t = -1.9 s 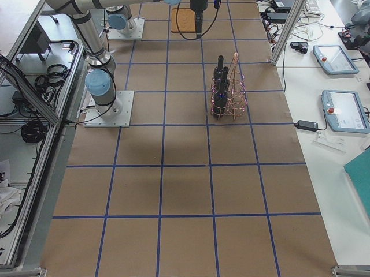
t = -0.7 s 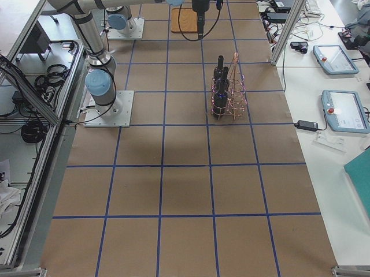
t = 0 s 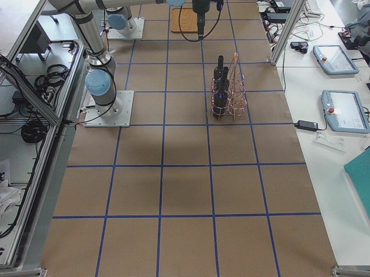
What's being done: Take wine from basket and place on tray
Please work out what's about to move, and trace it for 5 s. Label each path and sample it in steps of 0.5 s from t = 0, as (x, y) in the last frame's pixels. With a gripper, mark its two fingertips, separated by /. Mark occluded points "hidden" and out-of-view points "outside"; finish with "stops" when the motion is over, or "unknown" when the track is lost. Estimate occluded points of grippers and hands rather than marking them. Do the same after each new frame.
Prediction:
dark wine bottle: (221, 89) (221, 89) (221, 89) (221, 89) (221, 89) (221, 82) (220, 70) (204, 62) (200, 55) (199, 48) (199, 41)
robot's right gripper: (202, 30)/(201, 41) (214, 43)/(214, 54) (221, 60)/(223, 72) (225, 67)/(227, 78) (225, 74)/(226, 79) (224, 72)/(225, 76) (222, 55)/(223, 59) (206, 44)/(207, 48) (197, 31)/(196, 34) (199, 24)/(198, 27) (199, 25)/(198, 28)

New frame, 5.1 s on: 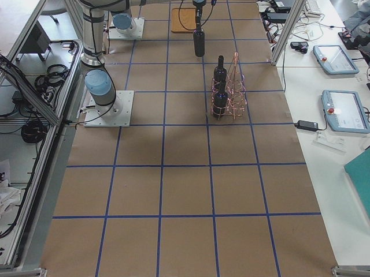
robot's left gripper: outside outside outside outside (201, 4)/(198, 13) (205, 17)/(201, 24) (206, 23)/(202, 31) (206, 27)/(202, 34) stops
robot's right gripper: (199, 26)/(198, 29) (200, 22)/(199, 31) (208, 20)/(208, 30) (212, 25)/(214, 35) (213, 29)/(216, 40) stops

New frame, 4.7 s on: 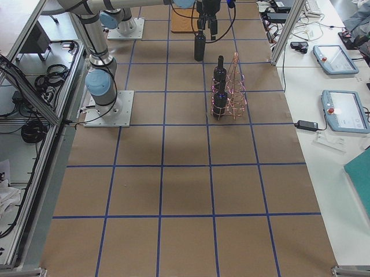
dark wine bottle: (199, 44) (199, 44) (199, 44) (199, 40) (200, 32) (201, 17) (198, 7) (191, 6) (188, 7) stops
robot's left gripper: (204, 31)/(202, 34) (204, 28)/(200, 35) (203, 31)/(200, 36) (200, 32)/(198, 35) (203, 18)/(202, 21) outside/(206, 2) outside outside outside stops

